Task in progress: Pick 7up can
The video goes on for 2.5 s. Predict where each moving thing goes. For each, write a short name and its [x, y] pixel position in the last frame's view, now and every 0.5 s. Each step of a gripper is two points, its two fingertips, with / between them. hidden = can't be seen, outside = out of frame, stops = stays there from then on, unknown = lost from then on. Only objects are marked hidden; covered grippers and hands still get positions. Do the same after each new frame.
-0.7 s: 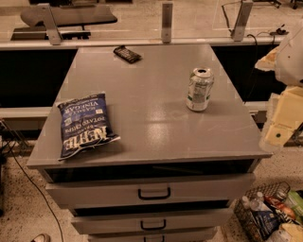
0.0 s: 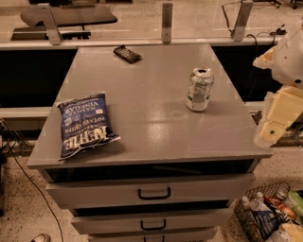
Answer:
7up can: [200, 90] [200, 90] [200, 90] [200, 90] [197, 88] [192, 83]
robot gripper: [260, 143]/[254, 64] [242, 137]/[245, 67] [220, 130]/[229, 70] [198, 123]/[210, 71] [186, 112]/[197, 70] [182, 100]/[192, 72]

